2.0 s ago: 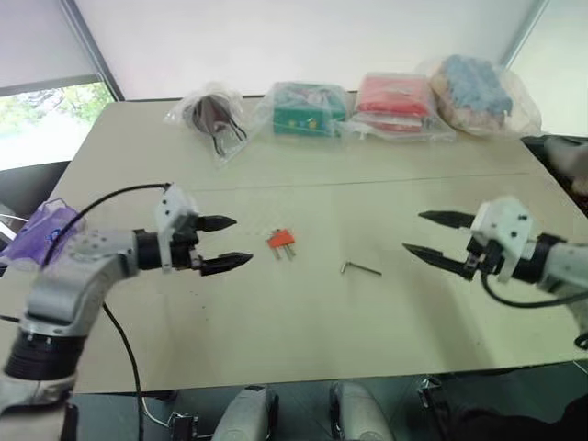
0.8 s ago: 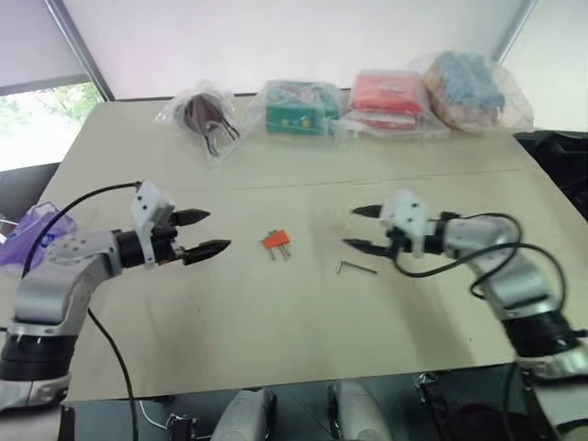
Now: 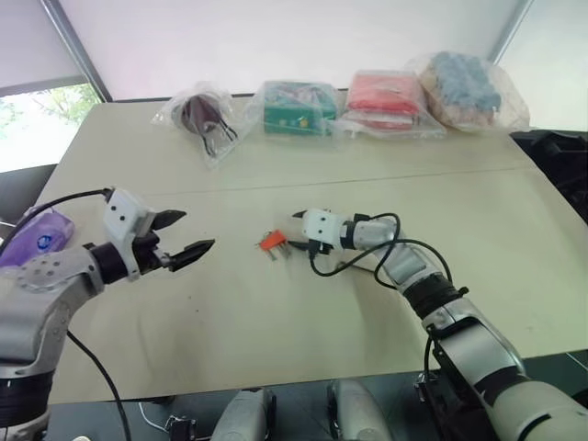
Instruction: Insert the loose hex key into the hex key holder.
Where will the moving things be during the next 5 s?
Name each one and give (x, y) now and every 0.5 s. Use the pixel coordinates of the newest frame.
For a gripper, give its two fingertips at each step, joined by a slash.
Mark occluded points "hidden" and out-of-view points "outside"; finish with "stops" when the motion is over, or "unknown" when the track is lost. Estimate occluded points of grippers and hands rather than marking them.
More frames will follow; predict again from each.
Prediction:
orange hex key holder with keys: (273, 243) (262, 246) (260, 247) (254, 249) (250, 249) (277, 181) (277, 176) (275, 185) stops
left gripper: (187, 213)/(215, 240) (186, 215)/(215, 241) (183, 216)/(212, 243) (182, 219)/(212, 244) (181, 217)/(212, 243) (242, 167)/(265, 193) (260, 169)/(282, 193) (269, 162)/(288, 186) (275, 168)/(288, 187) (278, 176)/(286, 182) (277, 175)/(285, 180)
right gripper: (291, 216)/(286, 242) (276, 224)/(272, 250) (272, 227)/(268, 253) (264, 231)/(261, 255) (258, 237)/(255, 253) (287, 168)/(287, 187) (288, 163)/(288, 184) (284, 173)/(285, 193) (284, 170)/(285, 191) (284, 168)/(285, 189) (300, 161)/(294, 206)

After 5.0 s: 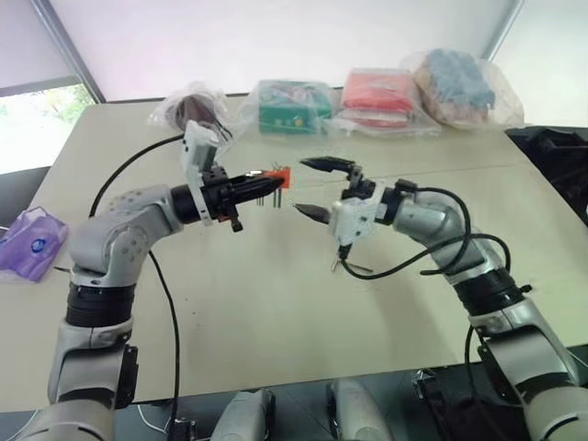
orange hex key holder with keys: (272, 182) (269, 182) (267, 181) (266, 179) (272, 171) (276, 159) (277, 159) (279, 160) stops
silver L-shaped hex key: (351, 267) (356, 266) (354, 266) (356, 263) (324, 124) (301, 106) (294, 113) (290, 115) (287, 116) (289, 117) (294, 117)
left gripper: (277, 175)/(285, 180) (275, 176)/(281, 182) (273, 175)/(279, 181) (271, 175)/(277, 179) (278, 166)/(284, 170) (282, 153)/(289, 157) (283, 153)/(290, 157) (285, 156)/(291, 160) (286, 158)/(292, 162) stops
right gripper: (300, 161)/(294, 206) (358, 226)/(350, 259) (353, 242)/(345, 273) (345, 255)/(342, 259) (325, 101)/(321, 105) (303, 83)/(298, 87) (295, 89)/(290, 94) (290, 90)/(286, 95) (287, 91)/(282, 96) (289, 93)/(285, 97) (294, 93)/(289, 98)

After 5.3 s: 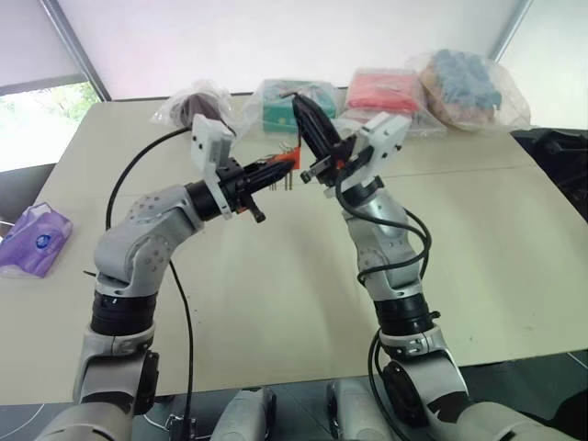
orange hex key holder with keys: (283, 163) (282, 163) (281, 163) (280, 162) (279, 161) (279, 161) (279, 161) (280, 161) (288, 161) (331, 211) (337, 241)
silver L-shaped hex key: (297, 118) (292, 119) (291, 119) (291, 119) (288, 121) (292, 118) (290, 120) (293, 133) (303, 156) (341, 212) (347, 241)
left gripper: (289, 158)/(296, 162) (289, 159)/(295, 162) (288, 158)/(294, 162) (287, 157)/(293, 160) (285, 156)/(292, 160) (285, 156)/(291, 160) (286, 156)/(292, 160) (286, 156)/(292, 160) (294, 155)/(300, 159) (333, 206)/(338, 209) (337, 233)/(343, 236)
right gripper: (297, 94)/(292, 98) (292, 95)/(288, 100) (291, 96)/(287, 100) (291, 96)/(287, 100) (289, 97)/(284, 102) (293, 95)/(288, 100) (290, 96)/(286, 101) (294, 107)/(284, 112) (359, 157)/(339, 168) (402, 177)/(379, 189) (404, 181)/(380, 193)

